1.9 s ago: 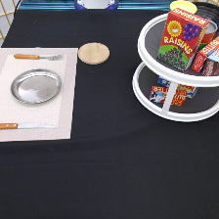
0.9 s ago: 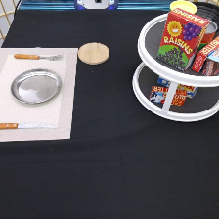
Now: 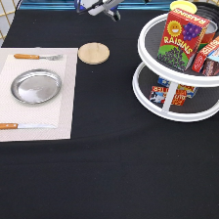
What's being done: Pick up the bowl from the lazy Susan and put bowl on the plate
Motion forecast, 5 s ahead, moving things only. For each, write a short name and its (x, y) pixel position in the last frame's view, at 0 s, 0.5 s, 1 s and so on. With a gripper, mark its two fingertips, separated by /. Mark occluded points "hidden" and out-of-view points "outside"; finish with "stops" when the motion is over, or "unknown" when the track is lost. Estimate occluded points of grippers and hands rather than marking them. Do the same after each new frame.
black bowl: (205, 16) (205, 16) (205, 16) (205, 16) (204, 16) (200, 16) (194, 16) (190, 16) stops
gripper: (119, 19)/(145, 4) (127, 24)/(151, 7) (132, 33)/(155, 17) (132, 39)/(155, 25) (133, 44)/(154, 31) (133, 50)/(155, 37) (134, 56)/(155, 44) (134, 58)/(155, 45) (129, 48)/(150, 33) (125, 34)/(148, 18) (132, 36)/(155, 21)

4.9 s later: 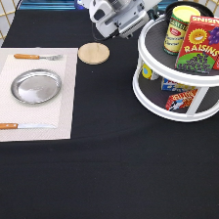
black bowl: (190, 16) (190, 16) (190, 16) (184, 18) (178, 20) (172, 22) (169, 25) stops
gripper: (132, 35)/(154, 20) (129, 43)/(152, 30) (130, 46)/(152, 33) (129, 51)/(152, 38) (128, 57)/(152, 44) (130, 62)/(153, 49) (133, 69)/(157, 55) (132, 70)/(157, 55) (121, 56)/(147, 37) (119, 27)/(145, 5) (123, 14)/outside

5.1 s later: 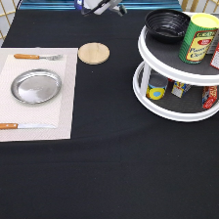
black bowl: (168, 26) (168, 26) (168, 26) (168, 26) (168, 26) (168, 22) (156, 5) (129, 8) (104, 27) (83, 46) (66, 62)
gripper: (126, 12)/outside (137, 16)/outside (135, 24)/(161, 11) (135, 26)/(161, 15) (141, 24)/(154, 19) (144, 23)/(145, 23) (132, 6)/(134, 6) (105, 7)/(106, 6) (80, 22)/(81, 21) (71, 40)/(72, 40) (64, 53)/(64, 53)

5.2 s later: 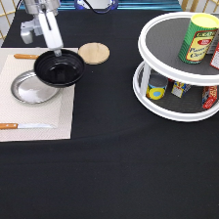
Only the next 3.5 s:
black bowl: (60, 68) (40, 71) (35, 72) (37, 75) (34, 78) stops
gripper: (58, 54)/(58, 55) (44, 58)/(44, 58) (41, 58)/(41, 59) (42, 60)/(42, 61) (39, 65)/(39, 65) (41, 62)/(39, 67) (42, 49)/(38, 59) (42, 38)/(39, 48)

